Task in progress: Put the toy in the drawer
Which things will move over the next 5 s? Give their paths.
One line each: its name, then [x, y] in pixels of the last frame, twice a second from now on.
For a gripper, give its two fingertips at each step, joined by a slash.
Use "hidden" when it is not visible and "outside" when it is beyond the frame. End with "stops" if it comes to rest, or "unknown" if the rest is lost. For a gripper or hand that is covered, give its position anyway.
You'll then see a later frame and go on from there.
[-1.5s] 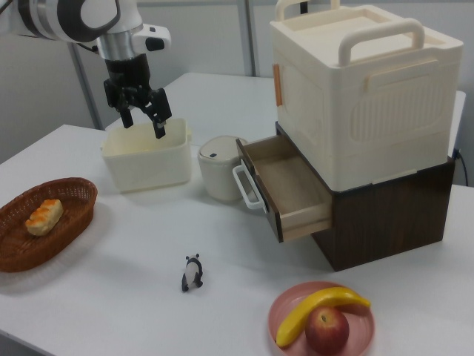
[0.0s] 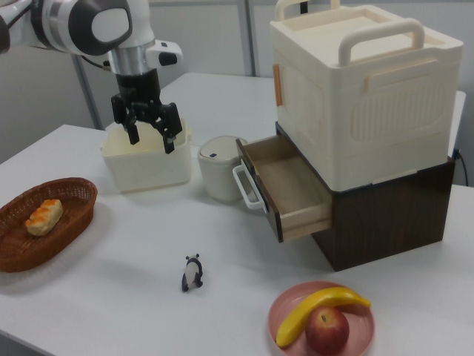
black and white panda toy: [193, 272] [193, 272] [193, 272] [193, 272] [193, 272] [193, 272] [191, 272] [190, 272] [196, 257] [202, 217] [208, 177]
gripper: [169, 151]/[137, 143] [164, 156]/[133, 148] [174, 184]/[144, 178] [200, 222]/[161, 227] [209, 248]/[170, 254] [209, 257]/[171, 262] [208, 265]/[171, 269] [201, 273]/[184, 275] [206, 258]/[190, 260] [201, 209]/[187, 210] [208, 168]/[194, 166]

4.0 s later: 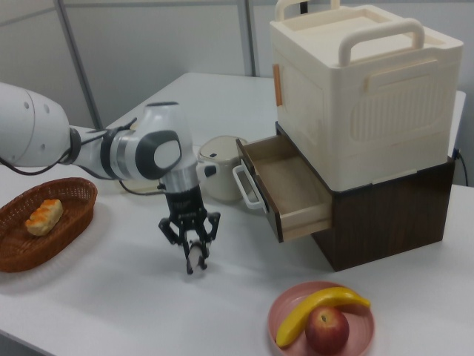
black and white panda toy: [196, 256] [202, 216] [208, 175] [229, 158] [259, 158] [275, 159] [284, 165] [280, 176] [277, 185] stops
gripper: [207, 257]/[191, 259] [201, 207]/[187, 208] [209, 167]/[195, 165] [239, 160]/[225, 157] [274, 157]/[261, 152] [292, 160]/[279, 154] [299, 164]/[283, 157] [305, 163]/[275, 152] [285, 141]/[256, 129] [230, 120]/[202, 110] [177, 133]/[149, 125]

